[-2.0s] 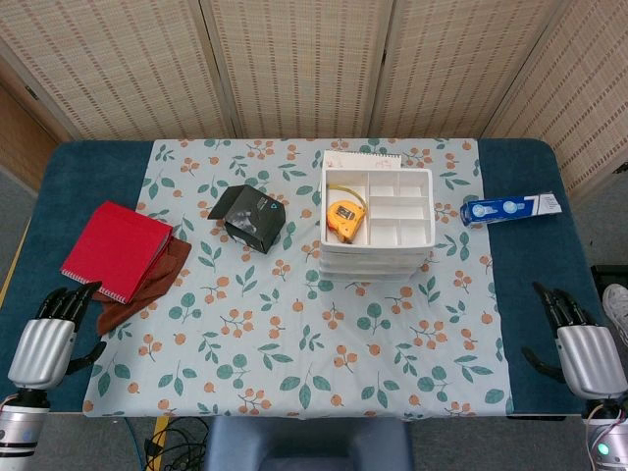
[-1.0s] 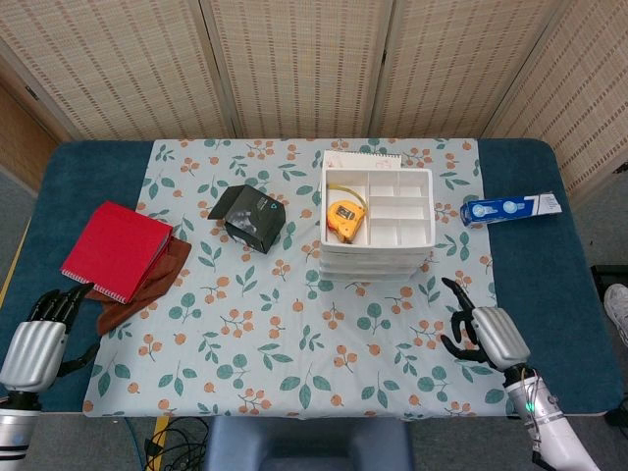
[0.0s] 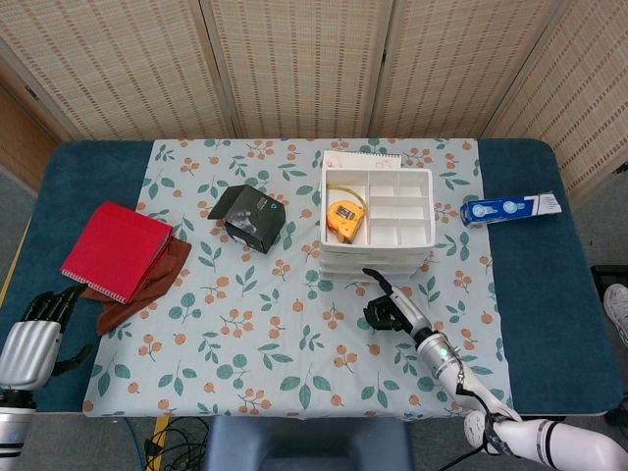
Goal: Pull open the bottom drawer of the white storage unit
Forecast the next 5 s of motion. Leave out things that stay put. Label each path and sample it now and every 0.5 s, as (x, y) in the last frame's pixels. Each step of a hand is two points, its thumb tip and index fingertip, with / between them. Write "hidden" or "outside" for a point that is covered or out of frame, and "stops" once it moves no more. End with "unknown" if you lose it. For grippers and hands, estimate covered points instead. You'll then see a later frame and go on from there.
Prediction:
white storage unit: (377, 224) (375, 224) (372, 225) (371, 226) (372, 227) (372, 227) (372, 227) (373, 229) (374, 236) stops
clear plastic drawer: (366, 259) (365, 259) (363, 261) (362, 265) (361, 273) (361, 273) (361, 273) (360, 287) (358, 305) stops
small white ball: hidden hidden hidden (356, 273) (354, 281) (354, 281) (354, 281) (350, 298) (351, 319) stops
right robot hand: (365, 310)/(363, 270) (358, 306)/(354, 270) (355, 307)/(347, 274) (355, 315)/(345, 284) (357, 335)/(346, 296) (376, 328)/(364, 286) (388, 326)/(375, 289) (388, 338)/(372, 312) (389, 361)/(372, 330) (391, 366)/(373, 316) (378, 343)/(355, 308)

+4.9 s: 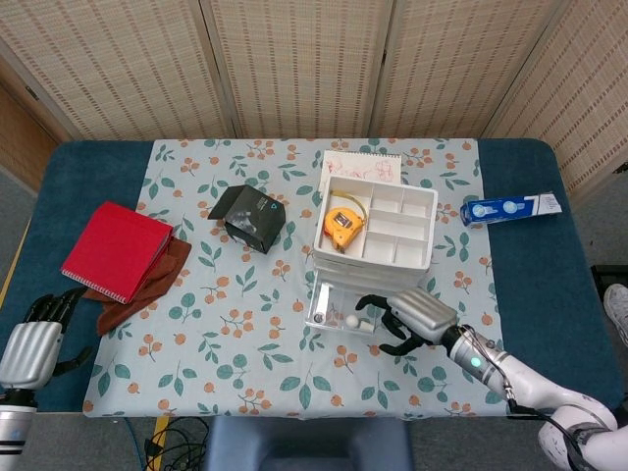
right robot hand: (380, 346)/(356, 308) (372, 332)/(350, 306) (365, 326)/(344, 304) (363, 326)/(341, 303) (358, 326)/(337, 303) (355, 325)/(336, 306) (352, 323)/(336, 307) (350, 323)/(335, 308) (349, 322)/(338, 313) stops

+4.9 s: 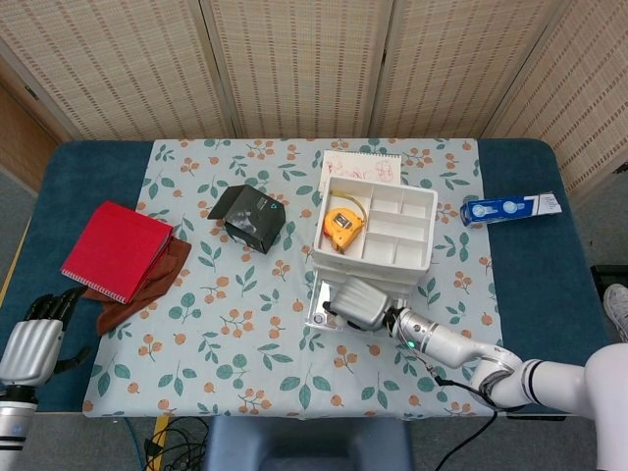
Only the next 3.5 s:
small white ball: (341, 320) (344, 323) (349, 324) (350, 317) (418, 314) (429, 332) (421, 329) (414, 307)
right robot hand: (348, 323)/(335, 314) (353, 327)/(336, 316) (358, 330)/(339, 317) (358, 322)/(341, 308) (421, 322)/(417, 305) (431, 339)/(430, 323) (424, 336)/(421, 320) (432, 324)/(423, 305)

